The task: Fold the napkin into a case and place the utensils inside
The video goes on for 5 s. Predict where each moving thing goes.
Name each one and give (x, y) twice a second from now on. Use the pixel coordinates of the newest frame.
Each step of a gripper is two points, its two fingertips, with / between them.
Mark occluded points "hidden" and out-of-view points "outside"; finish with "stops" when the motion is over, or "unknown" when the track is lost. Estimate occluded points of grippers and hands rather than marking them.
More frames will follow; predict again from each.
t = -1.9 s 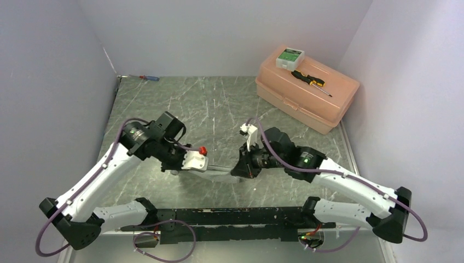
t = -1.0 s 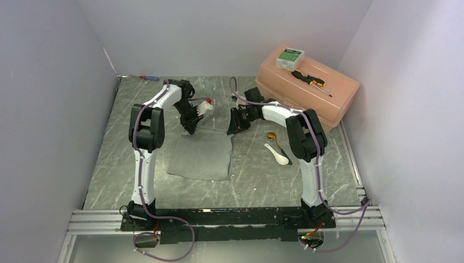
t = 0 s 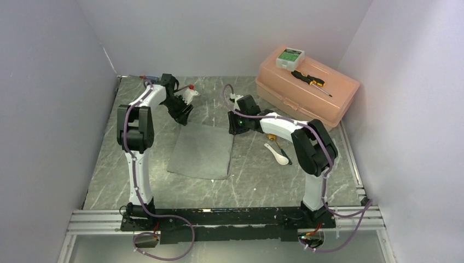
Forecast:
robot's left gripper: (182, 120)/(186, 125) (182, 118)/(187, 123) (177, 100)/(188, 111) (180, 110)/(190, 120) (184, 120)/(192, 129) (184, 119)/(192, 129) (176, 102)/(186, 114) (165, 99)/(176, 114) (197, 114)/(205, 128) (210, 119)/(216, 133) (209, 123)/(216, 137)
robot's right gripper: (230, 132)/(234, 131) (233, 130)/(234, 130) (228, 128)/(241, 124) (222, 146)/(223, 145) (226, 168)/(227, 168) (226, 167)/(231, 165) (224, 159)/(233, 151) (235, 163)/(240, 142) (242, 180)/(239, 159) (236, 176)/(233, 158) (233, 174)/(232, 161)

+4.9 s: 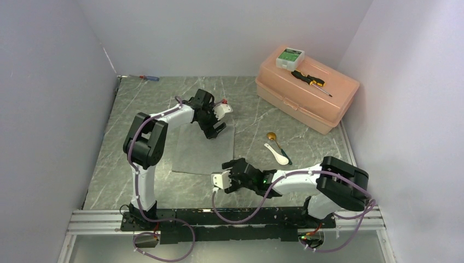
robot's left gripper: (209, 123)/(216, 137) (210, 124)/(216, 136) (211, 124)/(216, 136) (211, 124)/(216, 136) (211, 124)/(216, 136) (200, 107)/(208, 120) (195, 135)/(201, 150) (196, 140)/(202, 152) stops
robot's right gripper: (232, 175)/(231, 161) (231, 167)/(231, 165) (230, 159)/(230, 158) (229, 151)/(229, 151) (232, 144)/(232, 144) (232, 145)/(232, 145) (230, 146)/(230, 146) (226, 148)/(227, 148) (229, 144)/(235, 140) (216, 161)/(219, 150) (210, 160)/(210, 150)

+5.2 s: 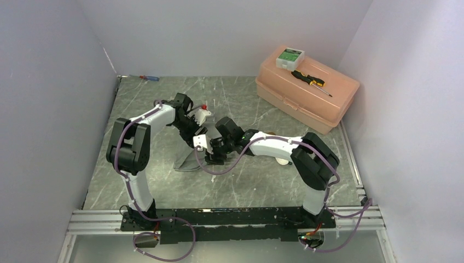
robot's left gripper: (194, 141)/(200, 149) (193, 135)/(199, 142) (194, 125)/(201, 133) (193, 128)/(200, 136) (193, 128)/(199, 135) (193, 128)/(199, 135) (193, 129)/(198, 135) (192, 128)/(197, 133) (186, 110)/(193, 115) (191, 132)/(196, 137) (188, 131)/(194, 137)
robot's right gripper: (207, 164)/(206, 155) (208, 172)/(206, 164) (205, 166)/(203, 156) (204, 166)/(202, 158) (203, 166)/(201, 160) (203, 160)/(203, 159) (206, 144)/(206, 144) (210, 141)/(210, 141) (211, 140)/(211, 140) (211, 139)/(212, 137) (218, 128)/(222, 124)

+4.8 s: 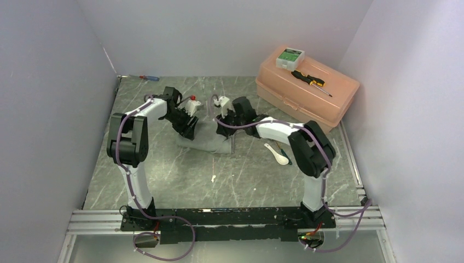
robot's left gripper: (188, 133)/(193, 139) (188, 124)/(196, 131) (210, 129)/(216, 136) (216, 135)/(221, 141) (219, 137)/(224, 144) (219, 138)/(224, 145) (210, 118)/(219, 128) (176, 134)/(186, 140) (169, 144)/(178, 151) (179, 125)/(188, 134) (174, 133)/(184, 142)
robot's right gripper: (216, 132)/(219, 129) (225, 137)/(231, 131) (231, 140)/(233, 139) (228, 141)/(231, 140) (227, 140)/(228, 140) (226, 138)/(228, 138) (230, 141)/(238, 140) (224, 115)/(233, 111) (225, 124)/(234, 120) (235, 142)/(242, 138) (230, 115)/(238, 112)

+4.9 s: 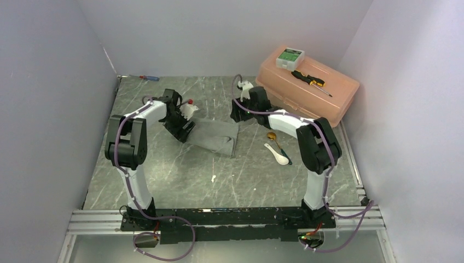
gray cloth napkin: (213, 136) (211, 135) (213, 135) (218, 136) (222, 137) stops
robot's left gripper: (175, 133)/(184, 142) (169, 132)/(181, 142) (173, 129)/(184, 139) (190, 109)/(199, 121) (198, 104)/(207, 117) (202, 115)/(210, 130) (215, 142)/(219, 155) (217, 149)/(219, 161) (218, 154)/(218, 160) stops
robot's right gripper: (231, 117)/(239, 113) (224, 124)/(231, 120) (230, 129)/(235, 127) (241, 140)/(246, 138) (243, 156)/(250, 154) (233, 137)/(233, 137) (236, 140)/(237, 140) (236, 143)/(236, 143) (236, 142)/(236, 142) (232, 141)/(232, 141) (229, 150)/(229, 150)

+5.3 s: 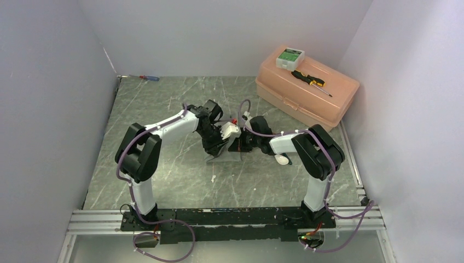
robot's left gripper: (216, 153)/(217, 156) (213, 159)/(215, 166) (211, 151)/(216, 165) (213, 148)/(218, 161) (202, 145)/(206, 153) (200, 150)/(202, 156) (203, 149)/(205, 153) (210, 152)/(210, 153) (212, 152)/(212, 156) (215, 155)/(214, 159) (217, 156)/(217, 156)
robot's right gripper: (229, 149)/(229, 149) (230, 149)/(230, 149) (229, 124)/(229, 124) (225, 123)/(225, 123) (222, 123)/(222, 123) (211, 152)/(211, 152) (215, 153)/(215, 153) (217, 146)/(217, 146) (218, 156)/(218, 156) stops

